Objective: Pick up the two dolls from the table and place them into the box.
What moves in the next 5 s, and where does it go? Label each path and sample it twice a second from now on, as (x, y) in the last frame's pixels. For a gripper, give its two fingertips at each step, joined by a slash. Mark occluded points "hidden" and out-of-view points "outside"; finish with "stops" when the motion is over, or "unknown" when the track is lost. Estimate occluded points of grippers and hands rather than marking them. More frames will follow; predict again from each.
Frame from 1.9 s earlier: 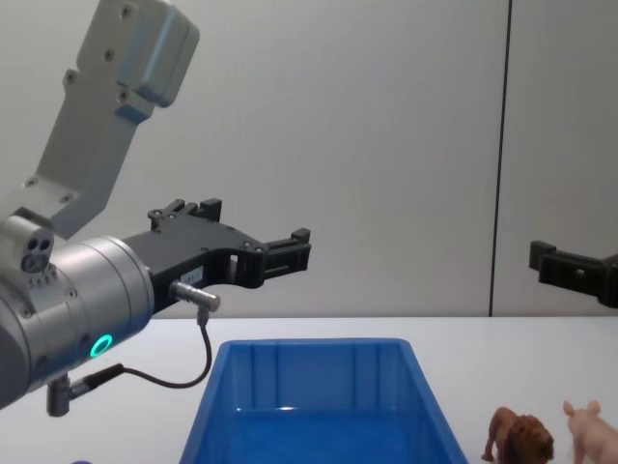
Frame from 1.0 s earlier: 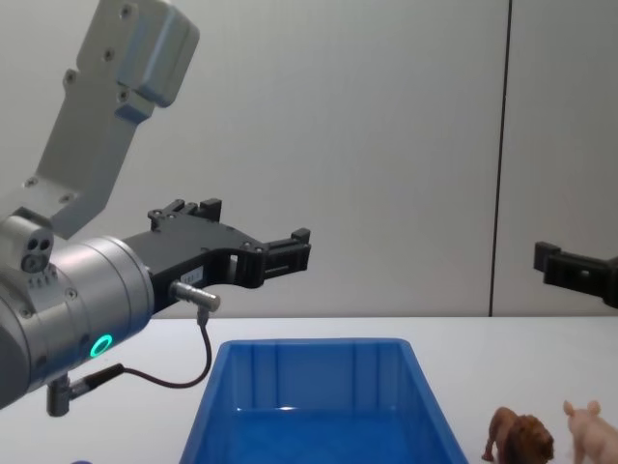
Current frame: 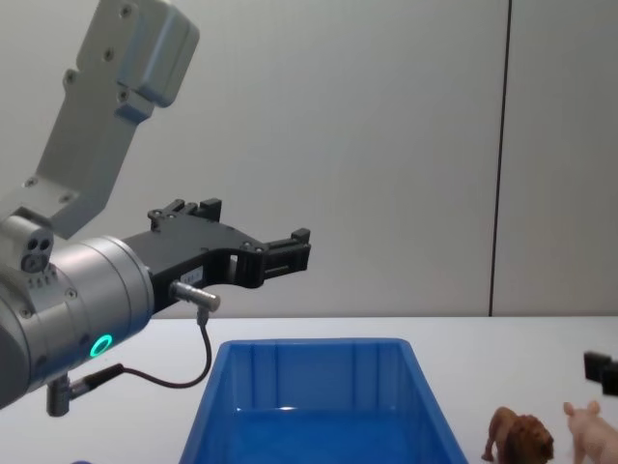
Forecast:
pink toy pig: (598, 439) (598, 439) (596, 435) (595, 430) (593, 424) (555, 333) (493, 269) (392, 297) (292, 401) (252, 442) (252, 442)
right gripper: (590, 365)/(616, 347) (582, 427)/(616, 406) (584, 443)/(616, 423) (588, 448)/(616, 431) (592, 453)/(616, 438) (548, 359)/(578, 344) (483, 292)/(515, 280) (414, 284)/(454, 271) (386, 299)/(445, 280) (416, 313)/(485, 291) (467, 349)/(537, 327)

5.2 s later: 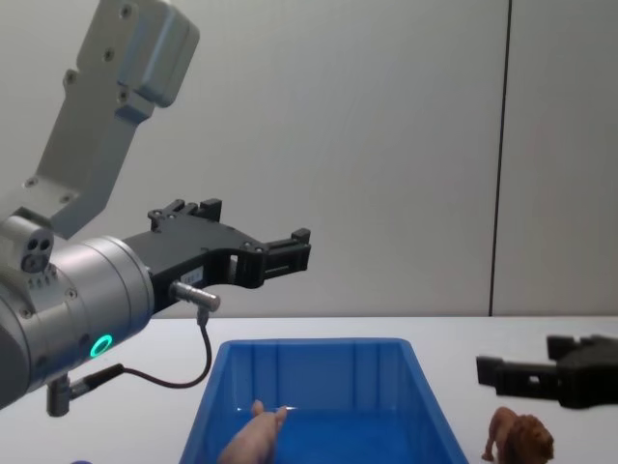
brown toy lion: (519, 441) (519, 441) (519, 441) (517, 430) (503, 360) (445, 283) (380, 318) (325, 419) (303, 459) stops
left gripper: (214, 208)/(304, 239) (214, 208)/(304, 239) (214, 208)/(304, 239) (214, 208)/(304, 239) (214, 208)/(304, 239) (214, 208)/(304, 239) (214, 208)/(304, 239) (214, 208)/(304, 239) (189, 224)/(280, 255) (145, 251)/(240, 281) (102, 278)/(200, 307)
right gripper: (483, 370)/(553, 348) (497, 420)/(568, 397) (500, 450)/(560, 427) (504, 442)/(544, 426) (487, 371)/(522, 357) (430, 293)/(464, 280) (399, 277)/(443, 263) (399, 295)/(460, 275) (423, 307)/(490, 286) (463, 316)/(529, 295) (503, 325)/(568, 304)

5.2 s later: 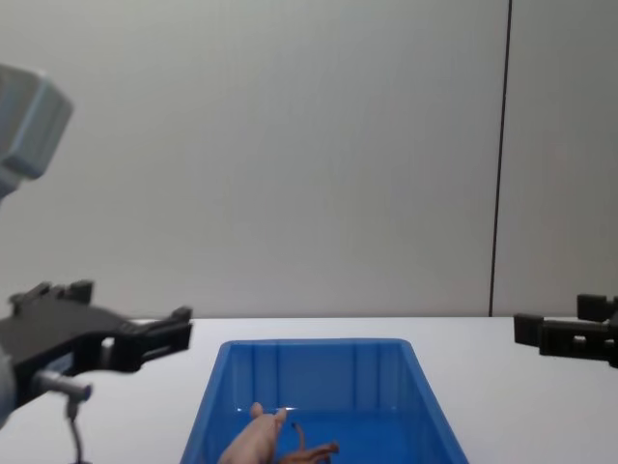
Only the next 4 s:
blue rounded toy figure: hidden (83, 462) hidden (83, 462) (81, 462) (102, 412) (156, 334) (242, 361) (287, 399)
left gripper: (85, 289)/(184, 318) (26, 367)/(130, 392) (22, 424)/(125, 445) (34, 456)/(133, 462) (58, 462)/(112, 462) (84, 408)/(130, 415) (136, 328)/(184, 340) (217, 261)/(285, 284) (244, 227)/(332, 258)

